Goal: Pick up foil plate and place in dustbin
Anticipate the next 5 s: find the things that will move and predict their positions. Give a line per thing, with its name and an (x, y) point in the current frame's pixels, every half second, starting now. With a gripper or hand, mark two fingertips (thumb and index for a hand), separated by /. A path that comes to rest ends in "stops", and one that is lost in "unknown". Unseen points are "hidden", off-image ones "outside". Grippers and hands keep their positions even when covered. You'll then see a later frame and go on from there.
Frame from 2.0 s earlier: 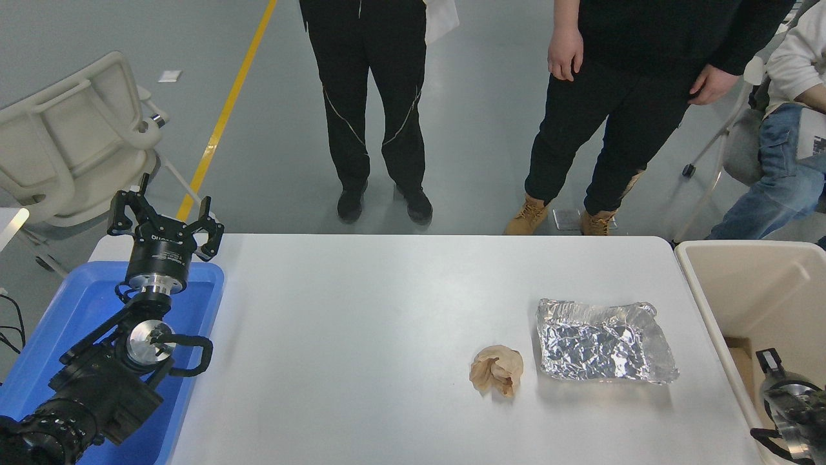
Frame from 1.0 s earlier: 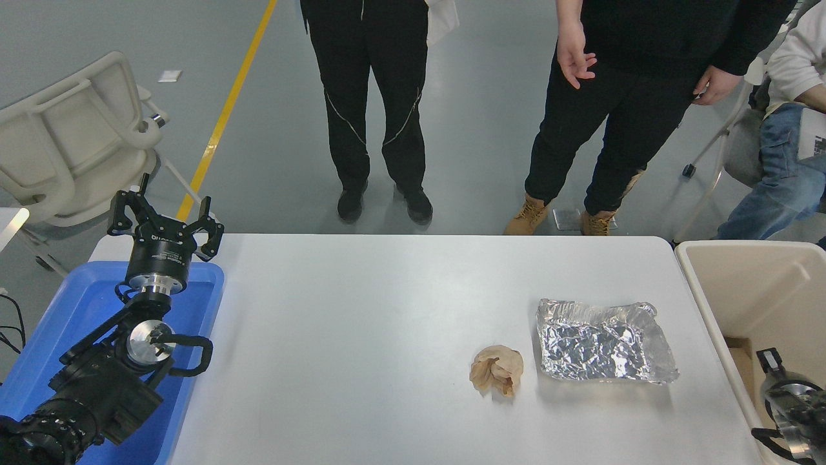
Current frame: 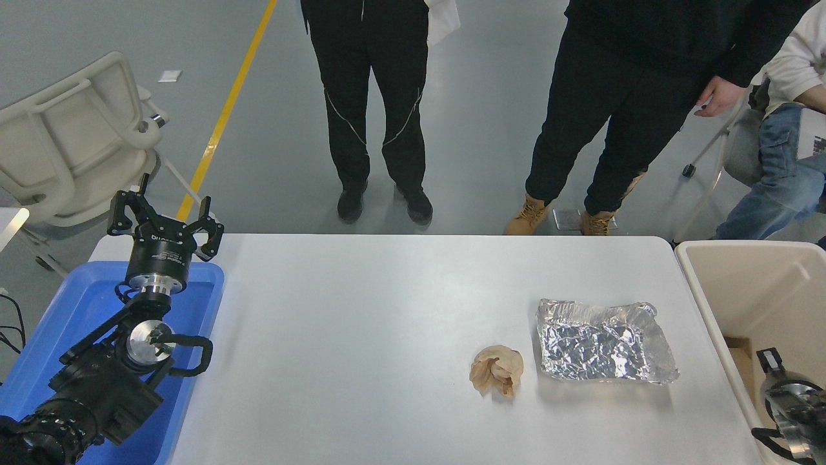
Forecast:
human hand on the left: outside outside outside outside outside outside outside (675, 16)/(686, 45) (659, 41)/(667, 70) (648, 45)/(656, 76) (636, 45)/(642, 76)
human hand on the right: (698, 106)/(696, 114) (702, 102)/(700, 111) (703, 101)/(702, 110) (707, 99)/(704, 109) outside (707, 97)/(707, 106) outside (709, 90)/(709, 101) stops
robot's right gripper: (777, 378)/(777, 378) (776, 354)/(787, 377) (825, 255)/outside (816, 158)/outside (685, 116)/(731, 157) (624, 166)/(689, 195) (601, 170)/(671, 193) (606, 188)/(675, 213) (635, 262)/(699, 285) (646, 302)/(702, 318) (639, 329)/(691, 347)

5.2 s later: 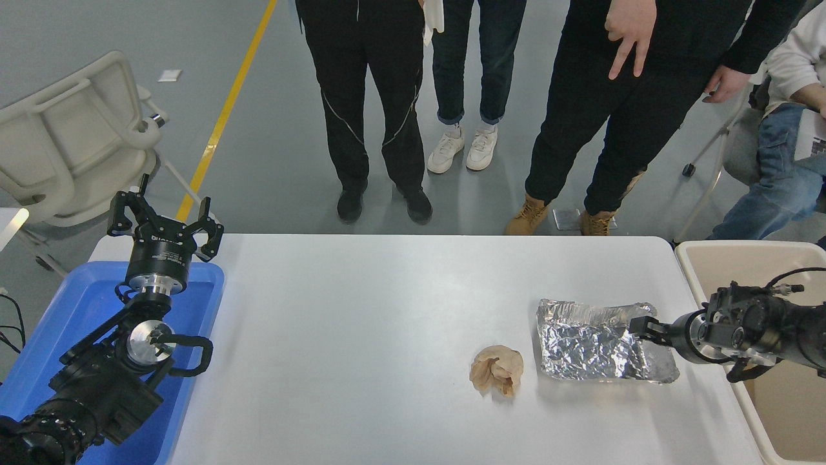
aluminium foil tray: (605, 341) (607, 338) (609, 306) (625, 227) (654, 129) (683, 113) (763, 129) (821, 204) (802, 288) hidden hidden
human hand on the left: (631, 45)/(636, 76) (624, 41)/(621, 65) (625, 37)/(621, 63) outside outside outside (760, 41)/(767, 74) (663, 64)/(661, 81) (578, 62)/(573, 77) (567, 64)/(559, 80) outside
human hand on the right: (709, 90)/(705, 101) (709, 90)/(705, 101) (709, 90)/(705, 101) (708, 90)/(706, 101) (707, 90)/(706, 101) outside outside (715, 85)/(713, 92) (702, 93)/(700, 102) (698, 93)/(696, 103) (692, 96)/(690, 106)
robot's right gripper: (643, 335)/(692, 351) (665, 351)/(665, 351) (663, 323)/(663, 323) (687, 250)/(687, 250) (721, 149)/(721, 149) (748, 137)/(748, 137) outside outside outside outside outside

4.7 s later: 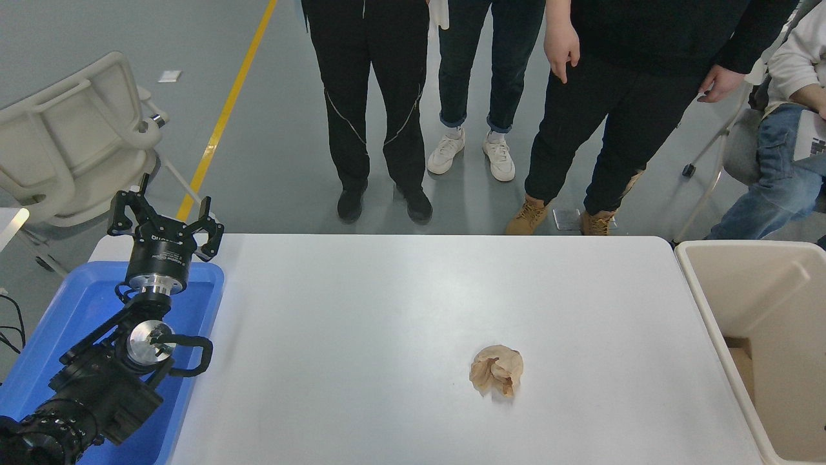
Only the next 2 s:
robot's right gripper: outside outside (752, 149)/(798, 188) (637, 143)/(696, 173) (611, 149)/(678, 172)

